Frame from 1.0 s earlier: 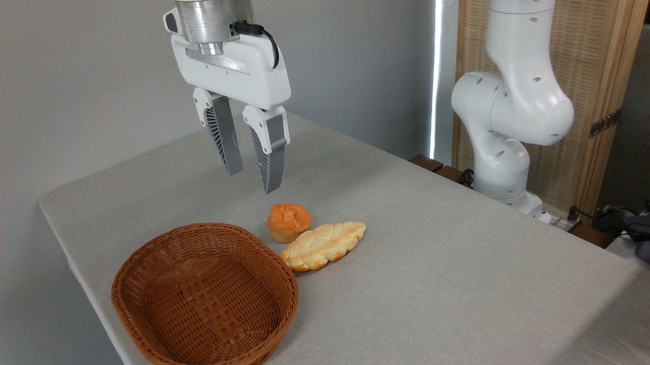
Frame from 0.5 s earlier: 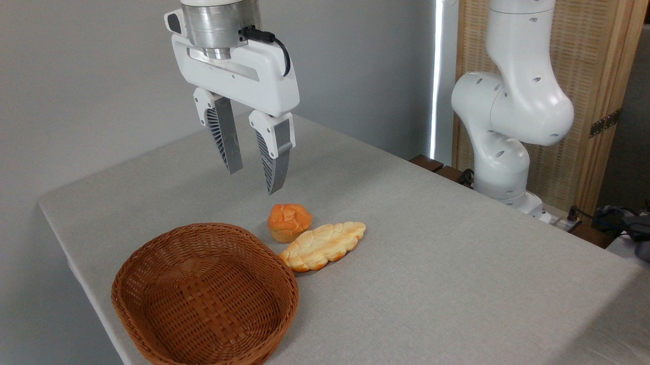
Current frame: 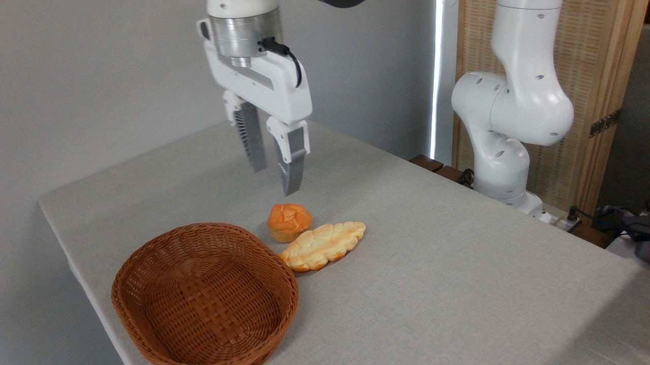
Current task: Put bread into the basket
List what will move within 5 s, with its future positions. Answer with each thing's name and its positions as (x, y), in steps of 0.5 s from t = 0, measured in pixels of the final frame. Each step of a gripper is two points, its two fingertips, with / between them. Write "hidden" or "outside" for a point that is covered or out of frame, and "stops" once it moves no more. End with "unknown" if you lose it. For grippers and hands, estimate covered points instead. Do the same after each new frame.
long pale bread: (323, 246) (323, 246) (323, 246) (322, 247) (321, 248) (320, 248) (320, 248) (311, 231) (281, 207) (208, 224) (175, 249)
white gripper with gray fingers: (260, 169)/(291, 193) (325, 184)/(343, 209) (334, 205)/(349, 230) (332, 219)/(345, 243) (324, 229)/(335, 252) (317, 235)/(327, 260) (318, 239)/(326, 255) (311, 221)/(317, 234) (284, 197)/(290, 209) (216, 215)/(219, 228) (184, 241)/(186, 254)

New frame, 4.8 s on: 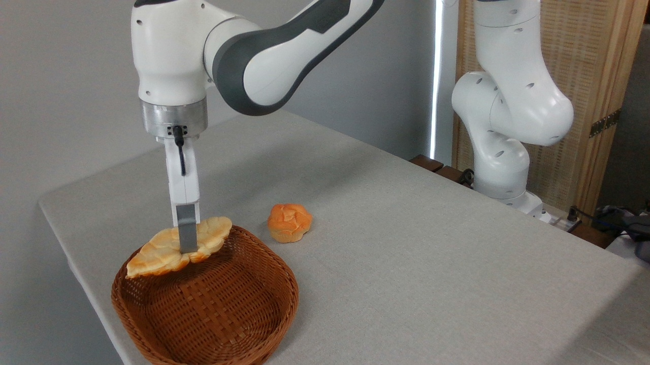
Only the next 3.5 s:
long pale bread: (179, 247) (171, 250) (176, 262) (182, 274) stops
white gripper with gray fingers: (187, 238)/(189, 251) (181, 244)/(183, 258) (182, 239)/(185, 258) (183, 233)/(187, 258) (227, 184)/(253, 206) (250, 164)/(285, 186) (255, 160)/(293, 181) (251, 160)/(288, 181)

